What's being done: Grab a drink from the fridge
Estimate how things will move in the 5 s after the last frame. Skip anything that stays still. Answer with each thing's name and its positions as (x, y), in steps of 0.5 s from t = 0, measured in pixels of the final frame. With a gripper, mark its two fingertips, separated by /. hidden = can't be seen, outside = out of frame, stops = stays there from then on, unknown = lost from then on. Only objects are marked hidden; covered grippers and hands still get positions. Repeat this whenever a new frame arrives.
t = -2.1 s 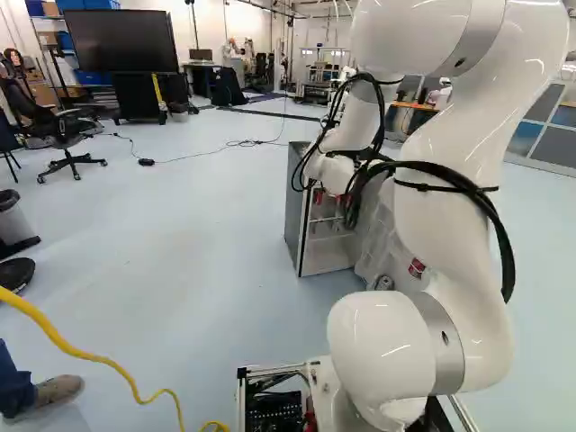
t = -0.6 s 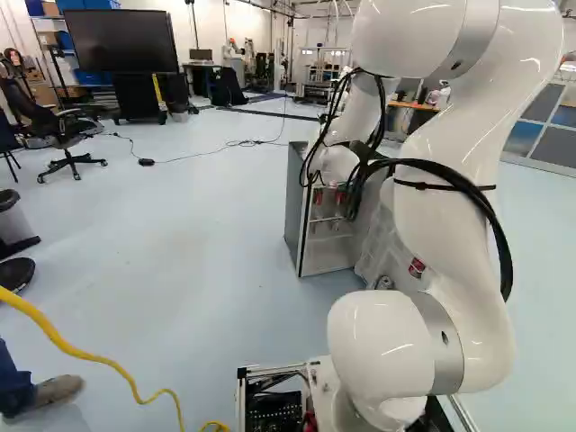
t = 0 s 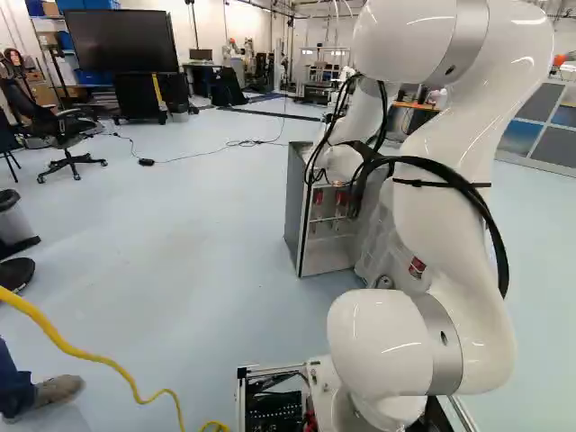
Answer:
robot's right gripper: (329, 145)/(339, 147) (332, 146)/(342, 148) (332, 146)/(342, 148) (332, 148)/(342, 150) (324, 146)/(351, 152) (333, 141)/(363, 148) (347, 135)/(379, 143) (362, 132)/(395, 141) (375, 133)/(410, 143) (390, 135)/(425, 146) (403, 139)/(440, 152)

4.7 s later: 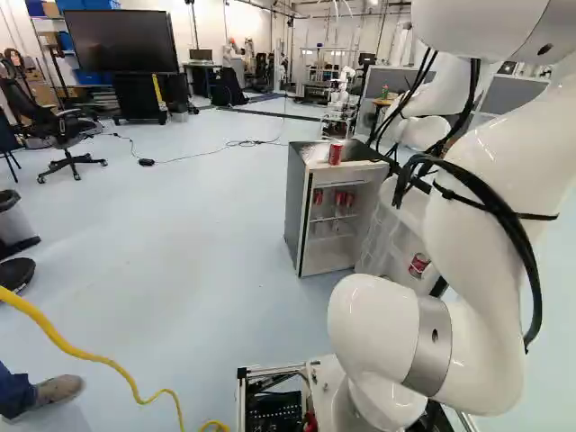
robot's right gripper: (395, 137)/(431, 148) (408, 141)/(446, 154) (421, 146)/(460, 161) (429, 159)/(468, 175) (439, 165)/(478, 183) (445, 176)/(484, 194) (448, 188)/(486, 207) (447, 200)/(483, 220) (444, 208)/(480, 228) (440, 212)/(476, 233) (434, 216)/(471, 238)

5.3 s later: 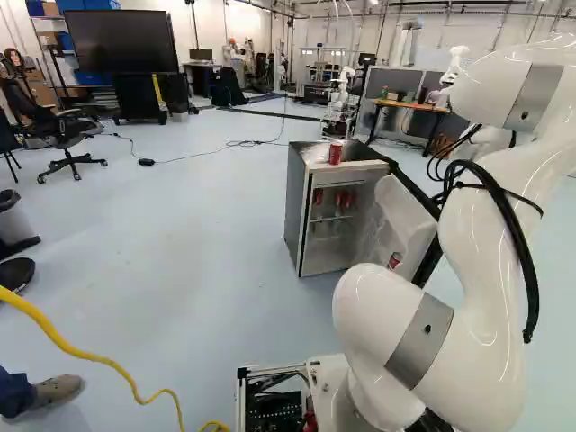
mini fridge door: (397, 243) (390, 244) (380, 244) (370, 245) (362, 244) (356, 242) (351, 239) (349, 235) (348, 232) (346, 228) (344, 224)
robot's right gripper: (430, 218)/(466, 240) (420, 219)/(456, 240) (408, 220)/(444, 241) (395, 221)/(432, 241) (382, 222)/(419, 241) (371, 221)/(407, 239) (359, 219)/(395, 235) (347, 216)/(382, 229) (333, 213)/(366, 223) (321, 203)/(353, 211) (317, 196)/(347, 203)

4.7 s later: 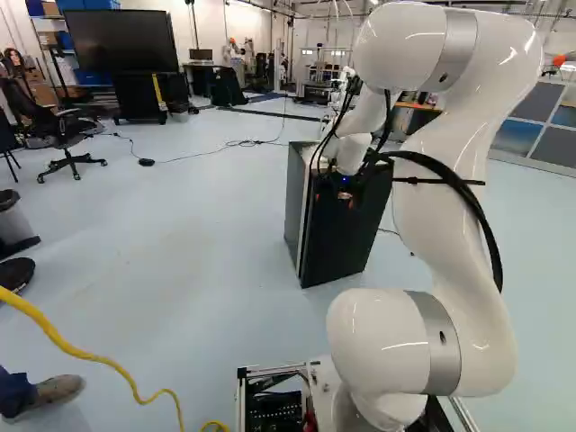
robot's right gripper: (318, 198)/(348, 206) (317, 196)/(347, 203) (317, 189)/(346, 196) (318, 188)/(347, 195) (321, 187)/(352, 194) (318, 174)/(349, 181) (319, 156)/(350, 162) (318, 144)/(348, 150) (317, 145)/(346, 150) (321, 144)/(344, 148) (327, 144)/(337, 145)

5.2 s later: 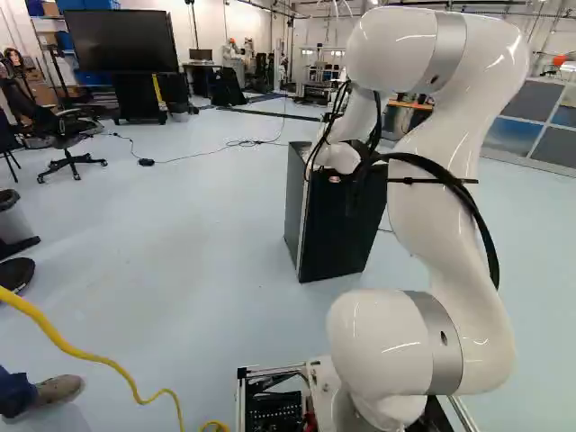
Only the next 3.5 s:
robot's right gripper: (327, 141)/(338, 143) (329, 133)/(339, 135) (329, 129)/(340, 131) (327, 131)/(338, 132) (324, 135)/(335, 137) (319, 145)/(331, 146) (314, 161)/(326, 162) (311, 177)/(324, 177)

